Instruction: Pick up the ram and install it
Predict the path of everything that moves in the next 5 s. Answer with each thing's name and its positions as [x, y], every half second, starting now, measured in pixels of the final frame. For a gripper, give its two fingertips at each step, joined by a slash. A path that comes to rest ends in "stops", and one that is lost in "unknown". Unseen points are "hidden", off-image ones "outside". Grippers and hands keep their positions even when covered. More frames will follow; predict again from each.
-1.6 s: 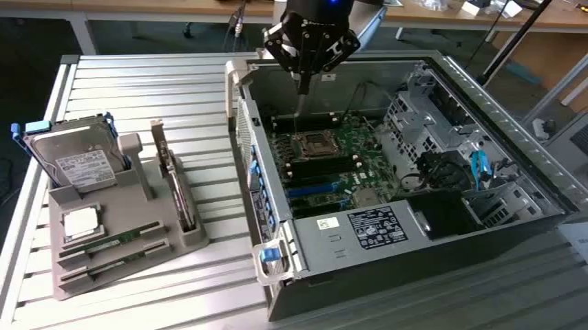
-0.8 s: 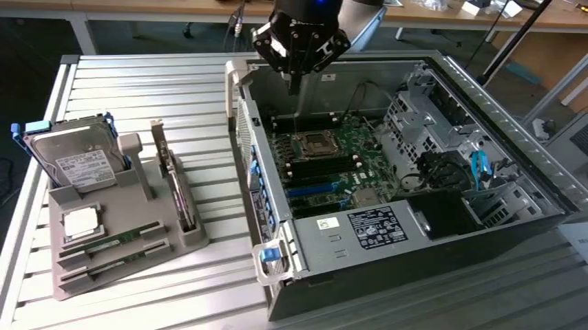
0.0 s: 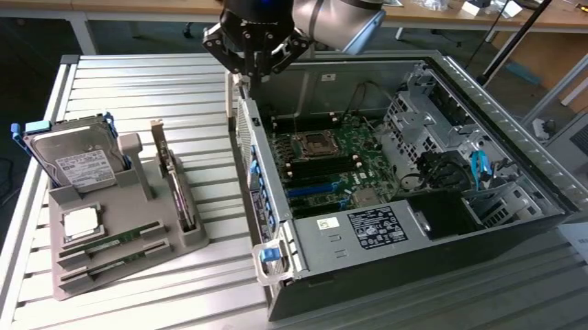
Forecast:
gripper: [259, 92]/[259, 92] [245, 93]/[245, 93] [234, 94]/[234, 94] [223, 95]/[223, 95] [201, 96]/[200, 96] [182, 97]/[182, 97] [170, 98]/[170, 98] [149, 99]/[148, 99] [127, 101]/[126, 101] [107, 102]/[106, 102] [105, 102]/[105, 102]

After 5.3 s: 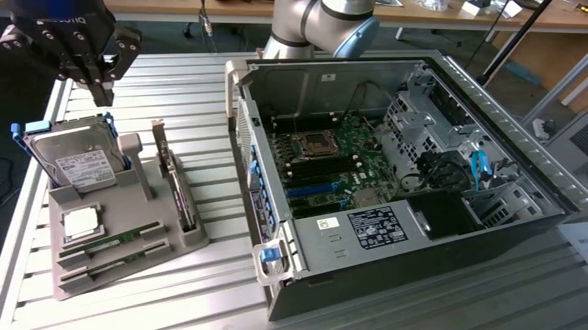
gripper: [105, 102]/[105, 102] [104, 109]/[104, 109] [103, 119]/[103, 119] [102, 132]/[101, 132] [99, 152]/[99, 152] [98, 165]/[97, 165] [96, 180]/[95, 180] stops

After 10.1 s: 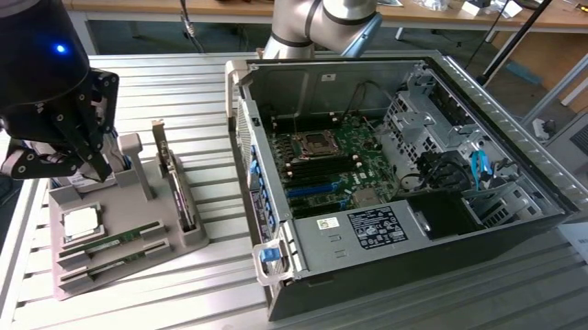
gripper: [102, 175]/[102, 176] [102, 175]/[102, 175] [102, 175]/[102, 175] [102, 174]/[102, 175] [101, 174]/[101, 174] [101, 174]/[101, 174] [101, 174]/[101, 174] [101, 171]/[101, 178] [102, 168]/[100, 183] [104, 173]/[103, 189] [107, 183]/[106, 198]

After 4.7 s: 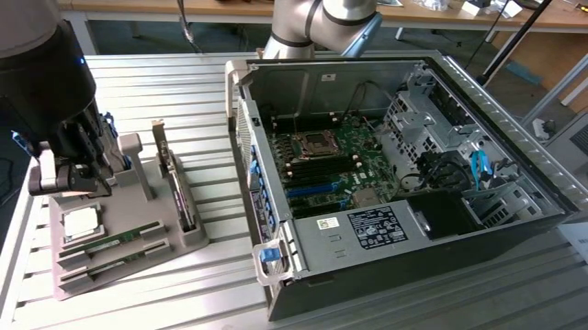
gripper: [105, 176]/[104, 191] [108, 186]/[107, 202] [110, 194]/[109, 209] [112, 201]/[110, 217] [113, 210]/[112, 225] [114, 217]/[113, 232] [115, 224]/[114, 239] [115, 230]/[114, 245] [115, 234]/[115, 250] [112, 239]/[111, 255] [111, 242]/[110, 257]

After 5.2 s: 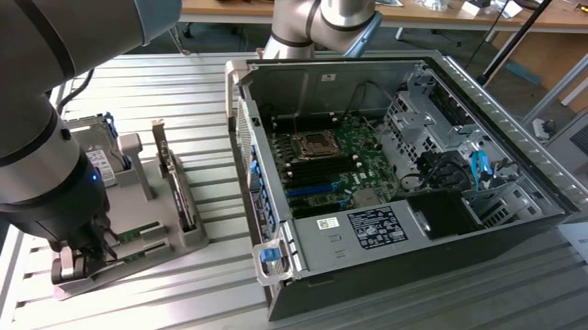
gripper: [112, 243]/[111, 258] [112, 246]/[111, 261] [112, 249]/[111, 264] [113, 252]/[112, 266] [114, 254]/[114, 269] [116, 257]/[115, 271] [117, 259]/[116, 273] [117, 259]/[116, 273] [117, 258]/[117, 272] [117, 252]/[117, 266] [117, 252]/[118, 266]

